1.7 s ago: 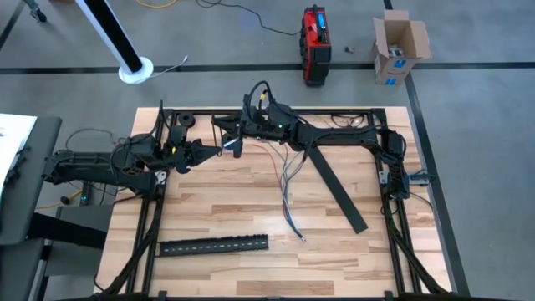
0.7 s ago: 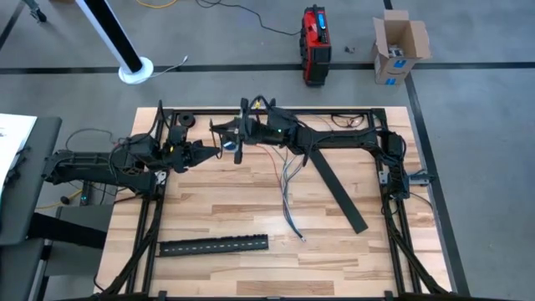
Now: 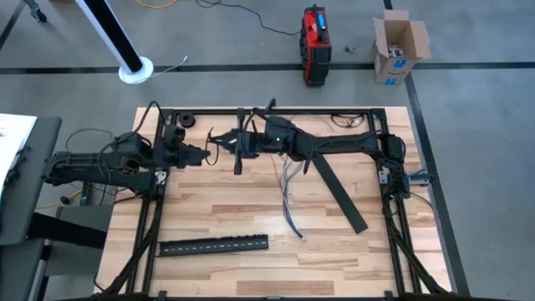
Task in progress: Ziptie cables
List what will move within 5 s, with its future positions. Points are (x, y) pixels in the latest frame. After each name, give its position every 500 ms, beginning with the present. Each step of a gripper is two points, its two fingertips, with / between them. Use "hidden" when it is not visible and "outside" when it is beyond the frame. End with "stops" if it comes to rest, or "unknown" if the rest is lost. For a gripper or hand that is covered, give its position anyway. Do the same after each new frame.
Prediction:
black zip tie: (211, 148) (211, 156) (211, 163) (210, 169) stops
left gripper: (210, 152)/(210, 155) (211, 156)/(211, 159) (212, 161)/(212, 163) (211, 164)/(211, 166) (210, 165)/(210, 168) (210, 166)/(210, 169) (207, 168)/(207, 170) (205, 170)/(205, 172) (199, 143)/(195, 150) (212, 149)/(209, 161) (201, 148)/(196, 159)
right gripper: (208, 138)/(208, 140) (210, 147)/(210, 150) (211, 156)/(211, 159) (210, 162)/(210, 165) (209, 167)/(209, 169) (208, 168)/(208, 171) (208, 168)/(208, 171) stops

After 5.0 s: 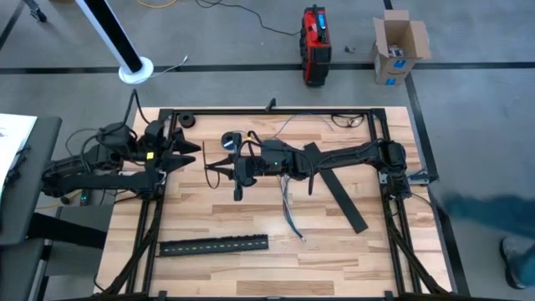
black zip tie: (210, 168) (210, 168) (209, 166) (209, 164) (208, 161) (208, 157) (207, 152) (207, 149) (213, 169) (219, 166) (225, 163)
crumpled blue cloth: hidden (486, 38) (467, 38) (435, 40) (403, 41) (397, 41) stops
left gripper: (201, 148)/(196, 159) (207, 154)/(202, 163) (209, 153)/(205, 160) (208, 147)/(206, 152) (207, 141)/(206, 144) (206, 140)/(206, 142) (207, 141)/(207, 144) (208, 145)/(208, 147) (217, 161)/(217, 164) (223, 159)/(223, 161) (228, 156)/(228, 159)
right gripper: (205, 166)/(205, 168) (205, 165)/(205, 167) (206, 167)/(206, 169) (207, 170)/(207, 173) (209, 174)/(209, 177) (211, 165)/(210, 170) (216, 160)/(214, 169) (225, 165)/(222, 180) (253, 179)/(254, 191) (282, 185)/(285, 196) (310, 191)/(315, 201)

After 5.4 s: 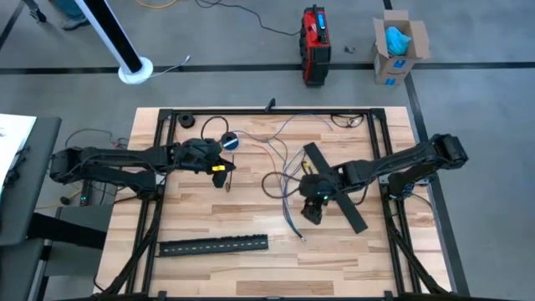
black zip tie: (230, 174) (237, 185) (237, 185) (237, 185) (237, 185) (237, 185) (237, 185) (237, 185) (237, 185) (237, 185) (239, 176)
left gripper: (235, 166)/(234, 168) (234, 163)/(236, 169) (234, 163)/(236, 169) (234, 166)/(236, 171) (240, 156)/(241, 162) (238, 160)/(239, 166) (229, 169)/(233, 175) (230, 172)/(237, 178) (231, 175)/(238, 182) (235, 180)/(238, 184) (238, 171)/(240, 174)
right gripper: (305, 193)/(313, 202) (296, 206)/(308, 212) (301, 199)/(312, 207) (310, 171)/(318, 180) (312, 148)/(320, 158) (302, 141)/(310, 153) (297, 155)/(307, 165) (296, 159)/(306, 170) (294, 167)/(303, 177) (293, 177)/(303, 186) (291, 196)/(301, 204)

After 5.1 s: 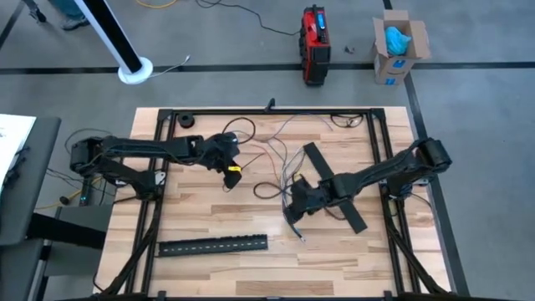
black zip tie: (240, 173) (240, 174) (241, 173) (234, 145) (214, 119) (214, 114) (221, 113) (213, 118) (208, 121) (207, 120) (208, 115)
bundle of colored wires: (284, 171) (284, 171) (282, 171) (276, 155) (268, 131) (266, 125) (266, 126) (265, 129) stops
flat black plastic strip: (335, 187) (335, 187) (335, 187) (335, 187) (328, 186) (321, 186) stops
left gripper: (239, 169)/(241, 171) (239, 170)/(241, 172) (241, 168)/(243, 171) (236, 140)/(236, 142) (214, 116)/(214, 119) (214, 111)/(215, 114) (221, 112)/(222, 115) (212, 117)/(213, 119) (206, 120)/(208, 121) (206, 118)/(208, 120) (208, 115)/(210, 116)
right gripper: (290, 201)/(301, 208) (286, 219)/(296, 220) (276, 223)/(280, 224) (257, 183)/(259, 185) (238, 132)/(239, 135) (235, 113)/(234, 115) (236, 112)/(235, 115) (236, 117)/(234, 119) (233, 120)/(231, 122) (228, 123)/(227, 126) (226, 126)/(224, 129)

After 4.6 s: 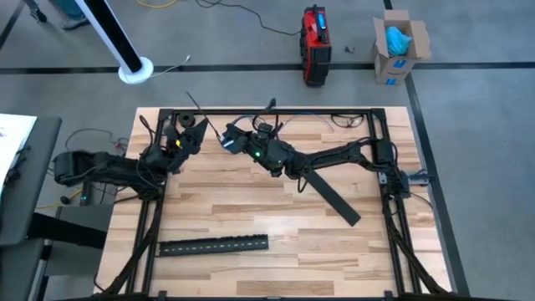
black zip tie: (206, 120) (209, 114) (211, 111) (217, 115) (226, 136) (223, 159) (207, 153) (214, 161) (222, 170) (239, 162) (217, 145)
bundle of colored wires: (262, 131) (262, 131) (259, 133) (257, 139) (252, 148) (247, 154) stops
left gripper: (206, 118)/(208, 120) (209, 114)/(211, 115) (210, 111)/(212, 113) (216, 115)/(217, 117) (226, 136)/(226, 138) (223, 160)/(223, 162) (206, 152)/(206, 155) (215, 158)/(215, 161) (224, 167)/(224, 170) (238, 160)/(239, 162) (217, 141)/(217, 143)
right gripper: (227, 124)/(226, 126) (226, 127)/(224, 130) (221, 133)/(220, 135) (218, 143)/(217, 145) (226, 164)/(225, 170) (242, 183)/(238, 196) (242, 173)/(240, 186) (244, 179)/(243, 192) (247, 185)/(247, 199) (256, 179)/(254, 193) (250, 174)/(248, 188)

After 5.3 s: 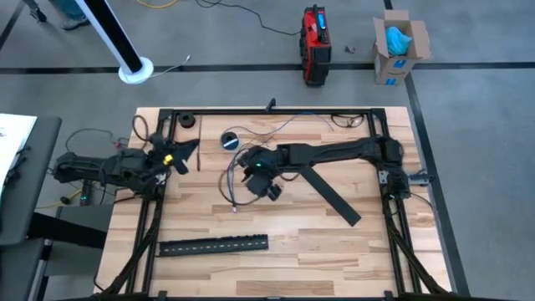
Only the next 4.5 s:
black zip tie: (199, 144) (197, 140) (187, 131) (179, 127) (184, 131) (192, 137) (185, 133) stops
left gripper: (199, 139)/(199, 141) (197, 138)/(197, 140) (187, 129)/(188, 132) (179, 125)/(180, 128) (184, 129)/(184, 132) (192, 134)/(192, 137) (185, 130)/(185, 133) stops
right gripper: (243, 168)/(242, 181) (227, 174)/(229, 187) (226, 181)/(237, 188) (226, 185)/(237, 190) (232, 178)/(239, 183) (233, 167)/(243, 174) (226, 181)/(236, 189) (225, 185)/(236, 193) (227, 191)/(237, 195) (231, 198)/(237, 194)

